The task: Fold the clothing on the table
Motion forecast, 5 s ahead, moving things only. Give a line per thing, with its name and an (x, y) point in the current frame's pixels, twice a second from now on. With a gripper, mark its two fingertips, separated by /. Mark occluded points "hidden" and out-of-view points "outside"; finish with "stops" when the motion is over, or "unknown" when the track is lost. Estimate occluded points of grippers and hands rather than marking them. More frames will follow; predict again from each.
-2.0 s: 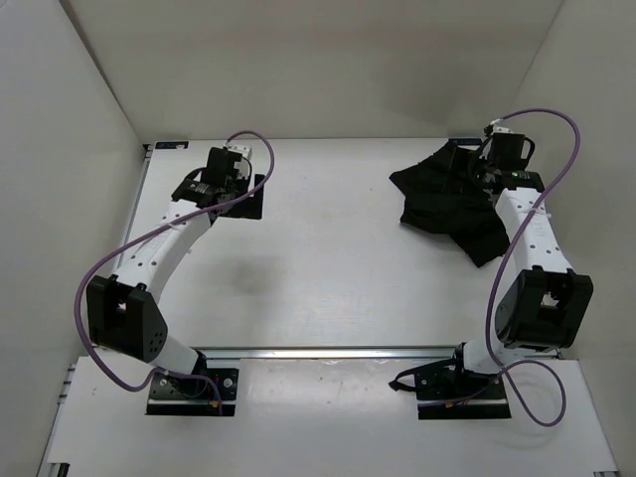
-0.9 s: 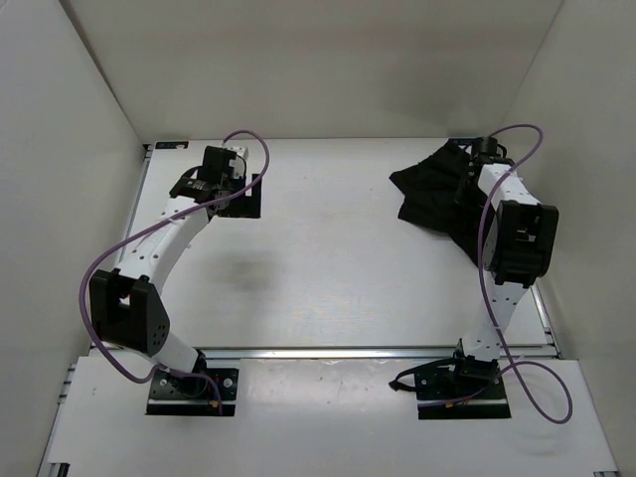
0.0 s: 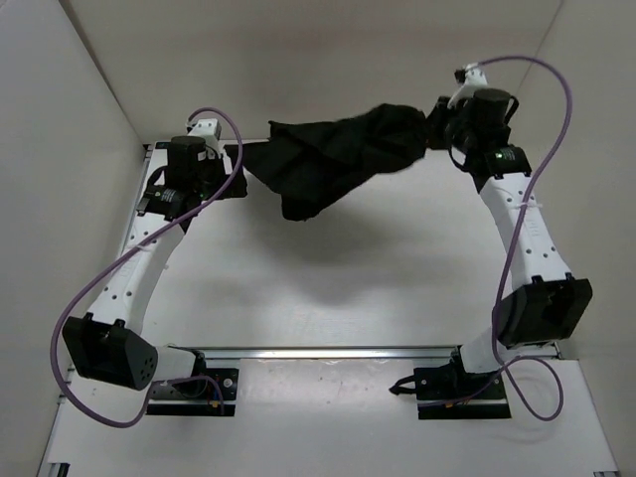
black pleated skirt: (335, 155) (325, 217) (323, 231) (320, 230) (319, 216) (323, 196) (320, 208) (320, 208) (320, 208) (319, 207) (315, 205)
robot's left gripper: (212, 180)/(248, 179) (233, 199)/(267, 199) (240, 219)/(272, 218) (233, 221)/(265, 219) (227, 219)/(259, 217) (226, 216)/(259, 213) (259, 241)/(289, 241) (291, 274)/(316, 267) (314, 276)/(332, 268) (319, 260)/(319, 260) (316, 234)/(316, 234)
robot's right gripper: (411, 133)/(411, 133) (379, 212)/(403, 217) (364, 263)/(388, 260) (357, 271)/(371, 269) (352, 219)/(352, 219) (387, 107)/(412, 108) (394, 206)/(423, 207) (375, 235)/(402, 232) (392, 226)/(420, 226) (386, 229)/(415, 226) (355, 240)/(382, 232)

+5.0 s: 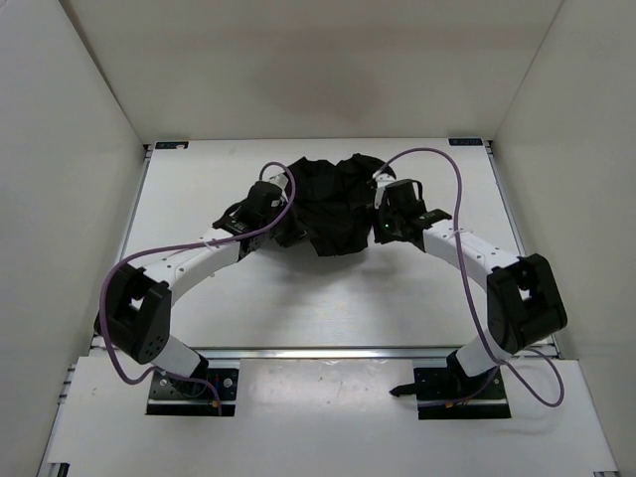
black pleated skirt: (315, 205) (311, 206) (303, 211) (302, 218) (300, 225) (295, 231) (295, 230) (284, 228) (272, 232) (265, 237) (270, 237)
robot's left gripper: (316, 234)/(316, 234) (313, 230)/(313, 230) (310, 225)/(310, 225) (299, 225)/(299, 225) (287, 242)/(287, 242) (289, 250)/(289, 250) (288, 246)/(288, 246) (281, 245)/(281, 245) (273, 260)/(273, 260) (274, 262)/(274, 262) (262, 259)/(262, 259)
robot's right gripper: (355, 240)/(382, 232) (353, 245)/(380, 236) (355, 243)/(373, 237) (375, 223)/(390, 223) (412, 233)/(424, 237) (364, 240)/(381, 238) (357, 267)/(373, 259) (363, 249)/(381, 243) (353, 221)/(370, 216) (337, 242)/(345, 237) (367, 213)/(367, 213)

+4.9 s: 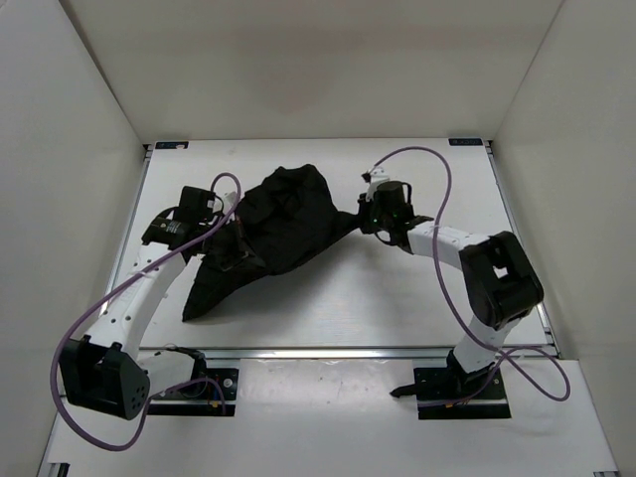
black pleated skirt: (265, 236) (291, 237) (312, 205) (317, 191) (318, 220) (313, 251) (309, 258) (309, 258) (309, 258) (309, 257) (312, 229)
robot's left gripper: (265, 261)/(265, 261) (266, 250)/(266, 250) (269, 208)/(269, 208) (261, 124)/(261, 124) (260, 275)/(260, 275) (252, 295)/(252, 295) (248, 303)/(248, 303) (249, 306)/(249, 306) (247, 301)/(247, 301) (246, 301)/(246, 301) (251, 292)/(251, 292)
robot's right gripper: (359, 219)/(359, 219) (405, 221)/(405, 221) (419, 186)/(419, 186) (432, 121)/(432, 121) (407, 259)/(407, 259) (389, 284)/(398, 283) (381, 283)/(397, 286) (366, 319)/(380, 325) (365, 303)/(377, 312) (363, 314)/(366, 316) (380, 272)/(380, 272)

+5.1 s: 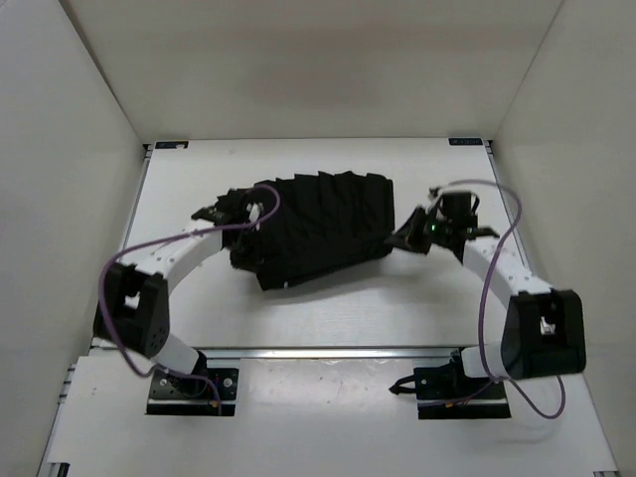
black pleated skirt: (313, 225) (344, 113) (328, 241) (321, 239) (326, 227) (326, 227) (326, 227) (325, 227) (320, 226) (318, 222) (329, 210)
robot's left gripper: (260, 270)/(260, 270) (269, 115)/(269, 115) (265, 282)/(265, 282) (263, 248)/(263, 248) (246, 206)/(275, 198) (285, 239)/(285, 239) (270, 250)/(270, 250) (266, 256)/(266, 256) (258, 256)/(258, 256) (250, 246)/(250, 246) (277, 244)/(277, 244)
robot's right gripper: (387, 243)/(387, 243) (417, 89)/(417, 89) (397, 276)/(397, 276) (393, 246)/(393, 246) (381, 193)/(400, 197) (395, 208)/(398, 209) (403, 216)/(425, 221) (388, 223)/(410, 225) (393, 225)/(393, 225) (398, 212)/(398, 212) (400, 185)/(400, 185)

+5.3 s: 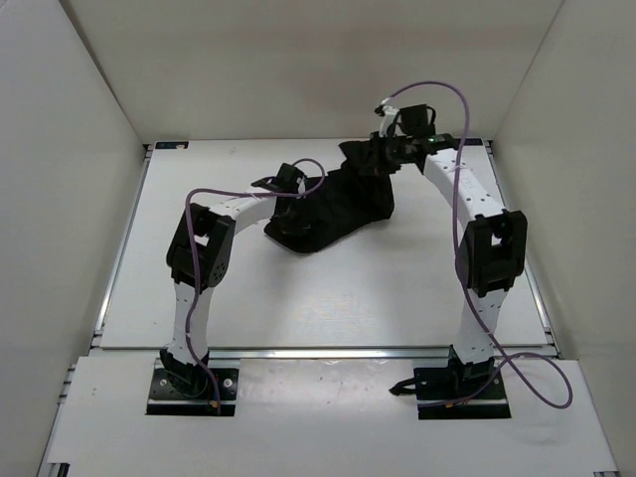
black pleated skirt: (336, 203) (332, 212) (326, 218) (324, 220) stops
robot's left gripper: (306, 238)/(306, 238) (321, 242)/(321, 242) (297, 237)/(297, 237) (288, 259)/(288, 259) (295, 253)/(295, 253) (295, 251)/(295, 251) (289, 250)/(289, 250) (292, 202)/(292, 202) (322, 243)/(322, 243) (308, 257)/(308, 257) (288, 231)/(312, 226)
robot's right gripper: (360, 175)/(360, 175) (321, 205)/(321, 205) (320, 232)/(320, 232) (314, 223)/(314, 223) (292, 229)/(292, 229) (289, 231)/(289, 231) (291, 228)/(306, 224) (358, 178)/(358, 178) (336, 212)/(336, 212) (336, 227)/(336, 227) (342, 186)/(352, 186)

